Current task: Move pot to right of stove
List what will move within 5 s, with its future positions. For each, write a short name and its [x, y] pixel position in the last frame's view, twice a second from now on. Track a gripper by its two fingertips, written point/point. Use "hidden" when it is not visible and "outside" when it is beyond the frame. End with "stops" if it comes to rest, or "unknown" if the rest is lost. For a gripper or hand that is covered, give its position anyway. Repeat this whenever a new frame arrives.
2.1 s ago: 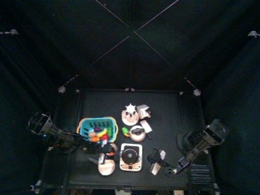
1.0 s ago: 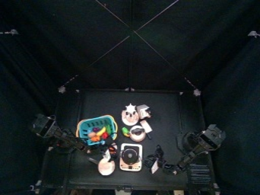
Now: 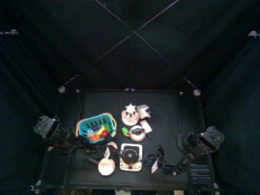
robot's right gripper: [142, 162]/[146, 157] [142, 162]/[146, 157] [142, 162]/[146, 157] [141, 163]/[146, 158] [141, 163]/[145, 157] [141, 162]/[145, 157] [141, 162]/[145, 157] [136, 160]/[141, 155] [140, 159]/[144, 154] [140, 156]/[145, 152] [139, 155]/[143, 150]

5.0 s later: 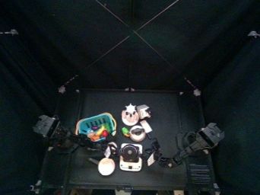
pot with dark lid: [130, 152] [130, 153] [130, 153] [130, 153] [131, 153] [133, 153] [135, 152] [140, 150] [145, 148] [148, 148] [152, 149]
robot's left gripper: [119, 149]/[121, 155] [119, 149]/[121, 155] [119, 150]/[121, 155] [120, 150]/[122, 155] [121, 149]/[123, 153] [125, 148]/[126, 153] [127, 147]/[128, 151] [132, 144]/[134, 148] [136, 143]/[138, 147] [139, 144]/[141, 148] [142, 148]/[144, 152]
robot's right gripper: [139, 155]/[143, 150] [138, 156]/[143, 152] [139, 155]/[141, 153] [139, 154]/[141, 153] [140, 153]/[141, 152] [142, 154]/[144, 152] [145, 154]/[146, 153] [149, 155]/[150, 153] [152, 155]/[153, 154] [158, 154]/[159, 153] [162, 154]/[164, 153]

